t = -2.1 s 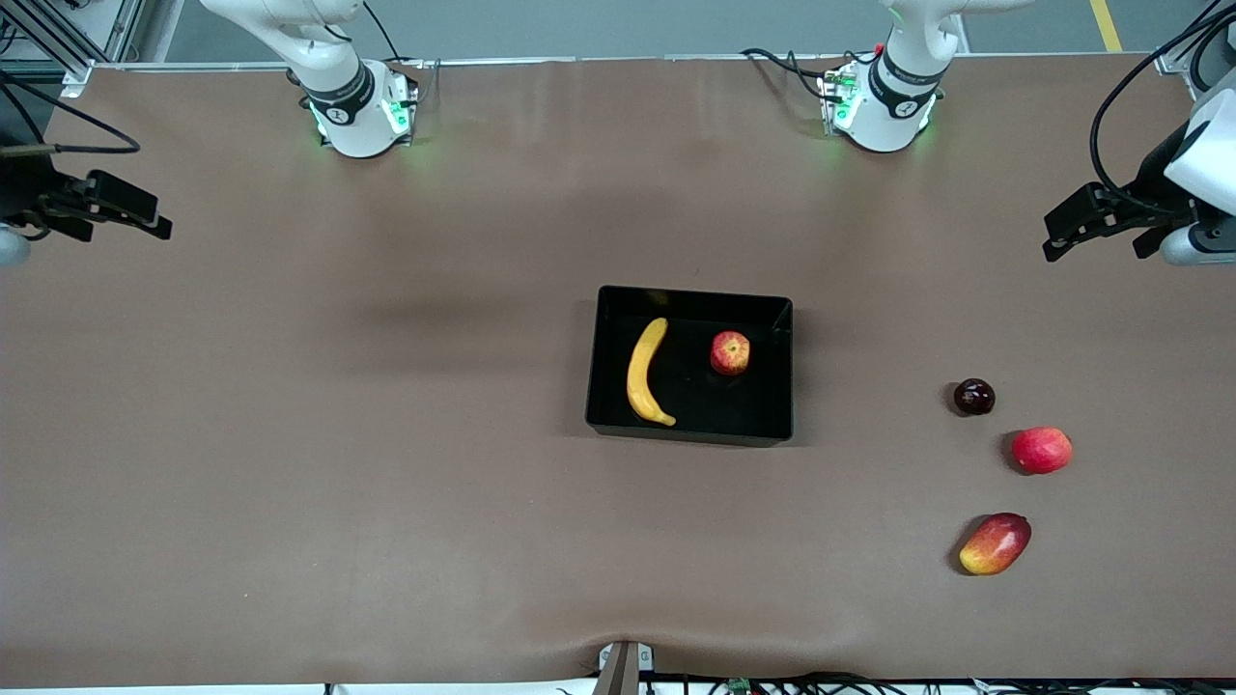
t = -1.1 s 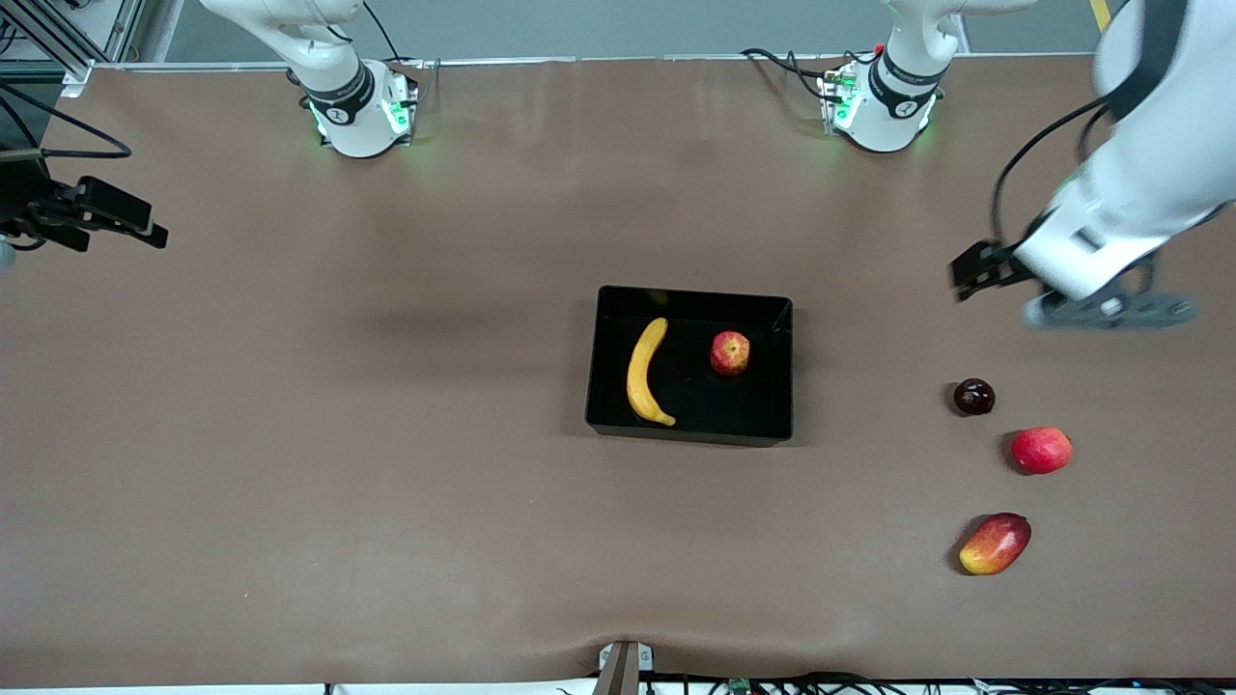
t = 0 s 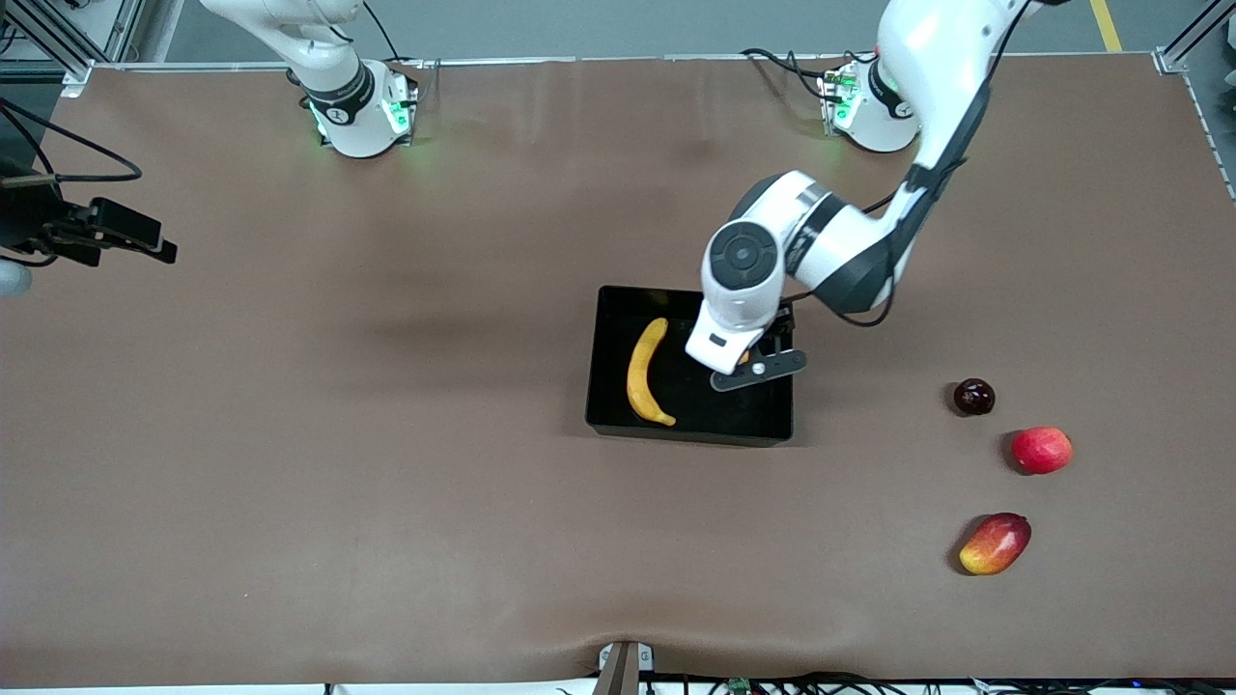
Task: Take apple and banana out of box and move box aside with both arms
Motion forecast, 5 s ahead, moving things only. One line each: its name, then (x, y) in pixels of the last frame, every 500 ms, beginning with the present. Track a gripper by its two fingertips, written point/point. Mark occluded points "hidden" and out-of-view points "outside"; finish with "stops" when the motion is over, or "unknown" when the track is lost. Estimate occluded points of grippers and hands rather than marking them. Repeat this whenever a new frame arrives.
red-yellow apple: (730, 351) (730, 351) (730, 351) hidden (896, 434) (919, 453) (955, 482) (966, 485) stops
robot's left gripper: (712, 350)/(766, 335) (706, 354)/(755, 341) (714, 359)/(750, 349) (727, 373)/(767, 361) (829, 412)/(875, 403) (916, 454)/(962, 450) (938, 480)/(980, 475) (949, 483)/(993, 479) (916, 473)/(978, 473) (755, 403)/(816, 414) (627, 356)/(681, 363)
robot's right gripper: (103, 259)/(173, 255) (113, 254)/(181, 250) (128, 259)/(190, 254) (132, 258)/(191, 253) (163, 273)/(222, 269) (163, 272)/(222, 270) (156, 272)/(212, 271) (110, 266)/(166, 269) (121, 263)/(179, 274) (148, 269)/(207, 282) (178, 279)/(237, 290)

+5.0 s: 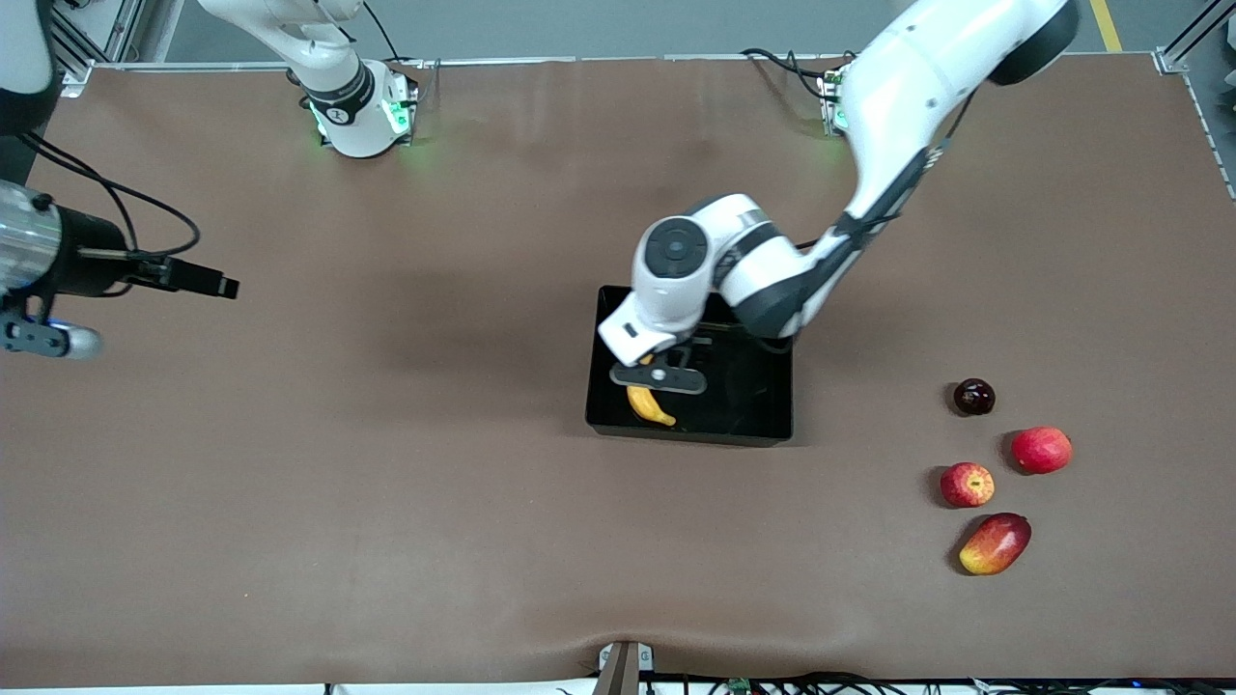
yellow banana: (645, 373) (645, 373) (645, 373) (670, 384) (742, 413) (856, 445) (896, 446) (894, 455) (897, 464) stops
black box: (691, 365) (691, 365) (691, 365) (691, 370) (691, 373) (691, 373) (691, 373) (691, 373) (657, 382) (580, 380) (465, 369)
robot's left gripper: (631, 357)/(685, 364) (616, 368)/(666, 372) (624, 373)/(660, 376) (644, 388)/(664, 389) (705, 421)/(727, 421) (842, 442)/(866, 444) (861, 441)/(883, 446) (873, 453)/(893, 458) (878, 463)/(898, 467) (884, 473)/(930, 481) (943, 423)/(1014, 426)
robot's right gripper: (175, 278)/(235, 289) (228, 295)/(290, 302) (250, 307)/(312, 314) (272, 310)/(333, 316) (396, 336)/(455, 341) (498, 344)/(553, 350) (564, 357)/(615, 359) (586, 367)/(612, 368) (566, 374)/(570, 374) (468, 376)/(472, 377) (346, 370)/(349, 370)

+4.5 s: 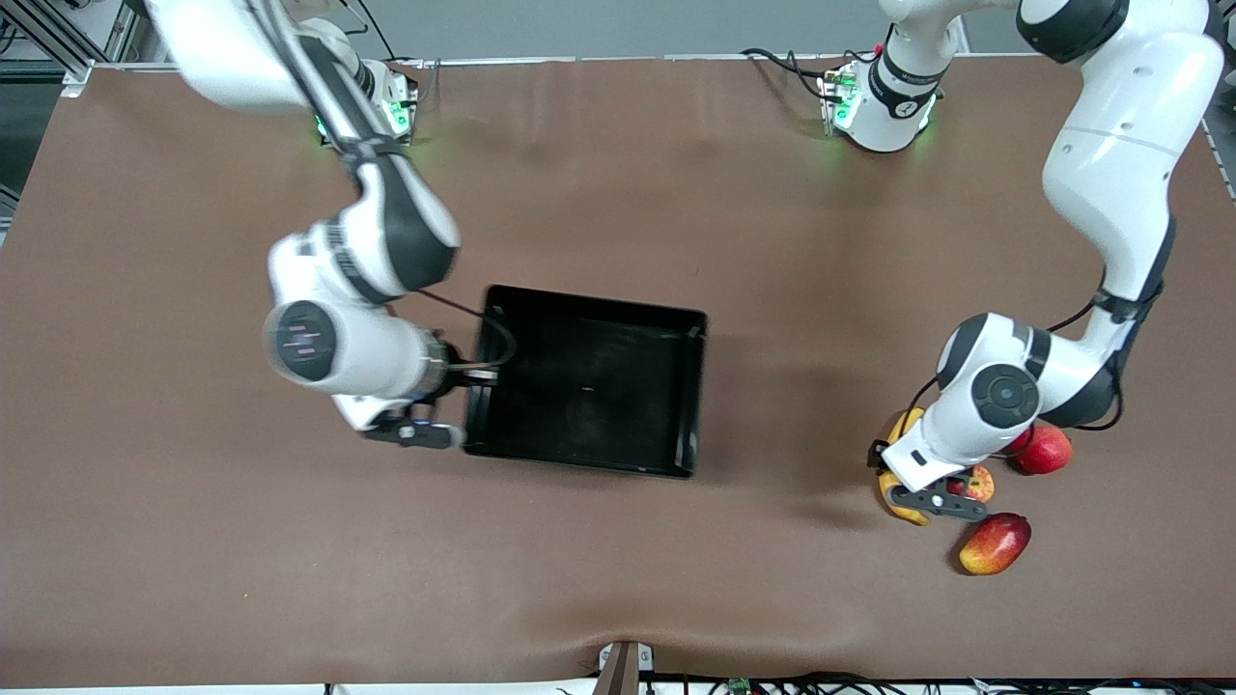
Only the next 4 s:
black box: (587, 380) (472, 370) (357, 359) (284, 352) stops
robot's left gripper: (882, 472)/(926, 480) (940, 428)/(1012, 432) (1001, 361)/(1081, 355) (1029, 307)/(1116, 299) (1060, 244)/(1145, 237) (1034, 240)/(1119, 236) (1023, 233)/(1108, 229) (1008, 230)/(1092, 228) (1004, 212)/(1090, 210)
robot's right gripper: (476, 377)/(480, 378) (354, 370)/(357, 371) (223, 362)/(226, 362) (190, 354)/(193, 354) (185, 356)/(195, 356) (126, 401)/(178, 391) (129, 416)/(193, 400) (92, 310)/(171, 297) (60, 221)/(144, 210)

